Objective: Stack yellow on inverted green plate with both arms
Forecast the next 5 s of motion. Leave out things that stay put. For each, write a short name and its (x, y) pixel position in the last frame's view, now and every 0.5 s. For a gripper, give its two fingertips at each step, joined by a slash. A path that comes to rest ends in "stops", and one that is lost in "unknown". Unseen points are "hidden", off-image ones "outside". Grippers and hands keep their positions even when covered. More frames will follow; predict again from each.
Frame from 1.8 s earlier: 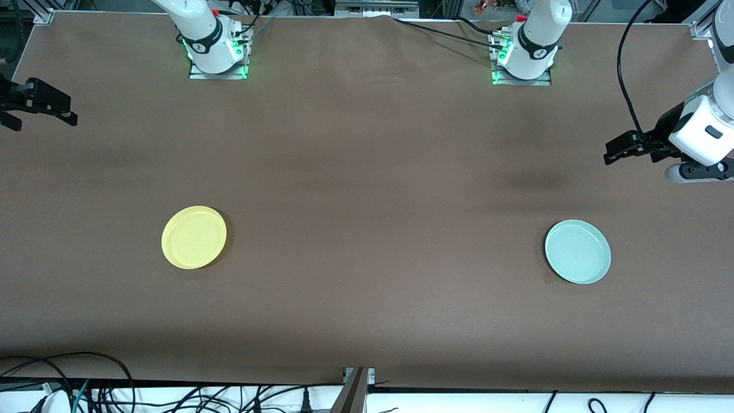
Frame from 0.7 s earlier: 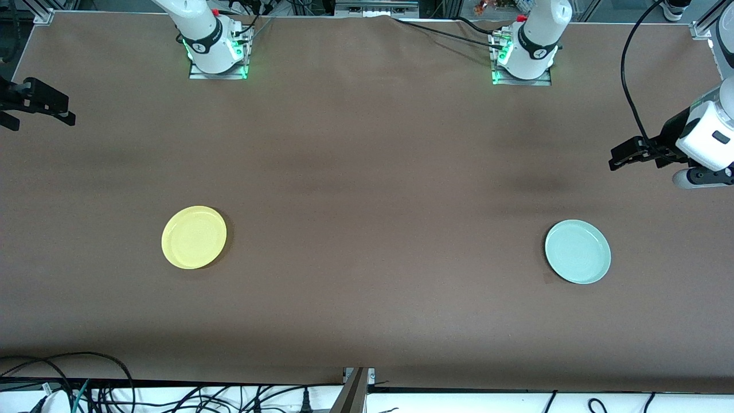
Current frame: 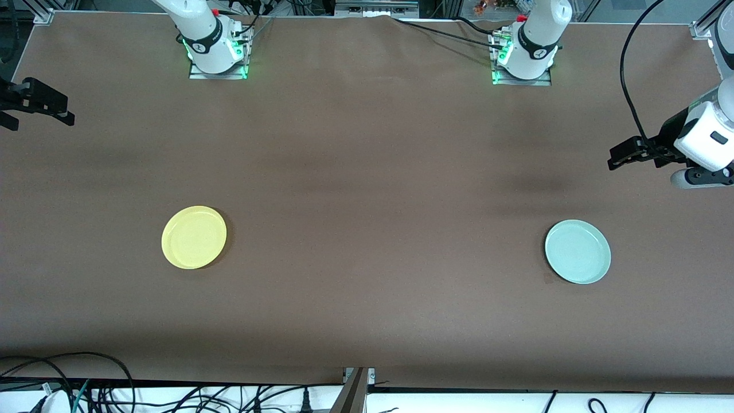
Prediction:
robot's left gripper: (611, 165)/(654, 162) (610, 165)/(652, 163) (608, 165)/(651, 163) (607, 165)/(650, 163) (607, 165)/(650, 163) (607, 165)/(650, 163) (607, 165)/(650, 163) (609, 165)/(652, 163) (599, 178)/(640, 176) (614, 179)/(652, 175) (594, 208)/(626, 204)
robot's right gripper: (19, 125)/(70, 121) (19, 125)/(70, 121) (19, 125)/(70, 121) (19, 126)/(70, 121) (20, 126)/(71, 122) (33, 137)/(82, 132) stops

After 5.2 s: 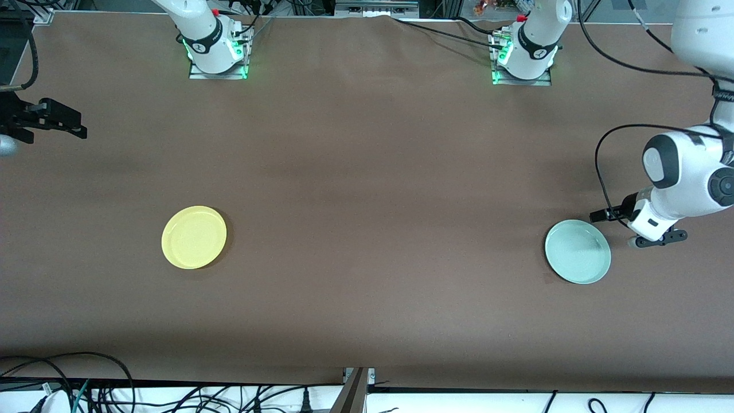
pale green plate: (577, 251) (577, 251) (576, 250) (570, 247) (538, 240) (477, 215) (434, 187) (399, 160) (376, 155) (364, 163) (358, 161)
robot's left gripper: (592, 219)/(622, 214) (597, 236)/(626, 231) (597, 242)/(612, 240) (598, 247)/(600, 247) (575, 240)/(577, 240) (504, 207)/(505, 207) (451, 170)/(452, 169) (404, 144)/(405, 144) (379, 137)/(380, 137) (365, 149)/(365, 149) (357, 148)/(360, 140)
robot's right gripper: (34, 139)/(83, 134) (48, 153)/(94, 149) (66, 170)/(109, 167) (86, 203)/(124, 202) (115, 206)/(149, 204) (125, 211)/(156, 211) (130, 222)/(160, 223) (144, 227)/(172, 228) (155, 228)/(177, 229) (167, 228)/(170, 229) (169, 222)/(170, 222)

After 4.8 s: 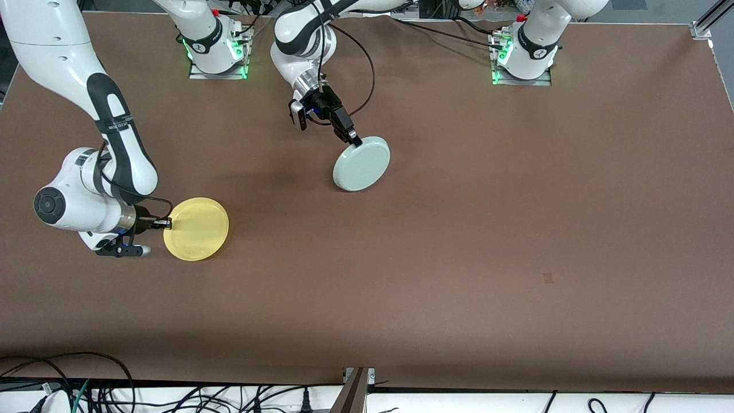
yellow plate: (196, 228) (198, 217) (201, 213) (203, 208) (205, 204) (217, 202) (241, 199) (278, 197) (307, 183) (323, 174) (326, 170)
pale green plate: (361, 164) (354, 157) (346, 164) (337, 170) (328, 177) stops
robot's left gripper: (361, 149)/(362, 146) (353, 141)/(364, 127) (338, 142)/(360, 130) (309, 158)/(337, 148) (283, 166)/(311, 160) (288, 188)/(317, 180) (329, 227)/(361, 219) (413, 260)/(450, 255) (496, 241)/(539, 240) (550, 199)/(597, 200) (615, 147)/(664, 147)
robot's right gripper: (168, 226)/(169, 226) (166, 218)/(167, 218) (166, 214)/(167, 214) (170, 209)/(171, 209) (173, 208)/(174, 208) (183, 207)/(184, 207) (206, 205)/(207, 205) (249, 202)/(250, 202) (272, 186)/(273, 186) (291, 173)/(292, 173) (295, 170)/(296, 170)

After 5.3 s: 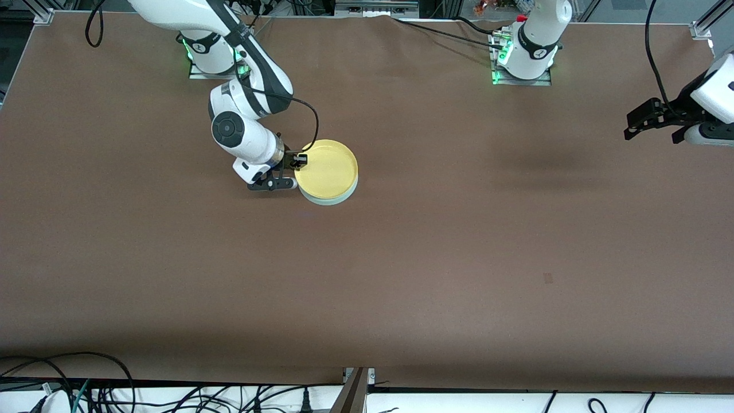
robot's left gripper: (627, 136)/(671, 139) (627, 138)/(671, 142) (639, 144)/(685, 147) (654, 157)/(700, 159) (650, 157)/(696, 159) stops
robot's right gripper: (296, 168)/(297, 168) (296, 167)/(297, 167) (299, 167)/(299, 167) (300, 168)/(300, 168) (297, 169)/(304, 168) (270, 169)/(298, 167) (209, 165)/(244, 163) (114, 144)/(155, 139) (52, 106)/(103, 104) (73, 106)/(121, 104) (72, 108)/(120, 106)

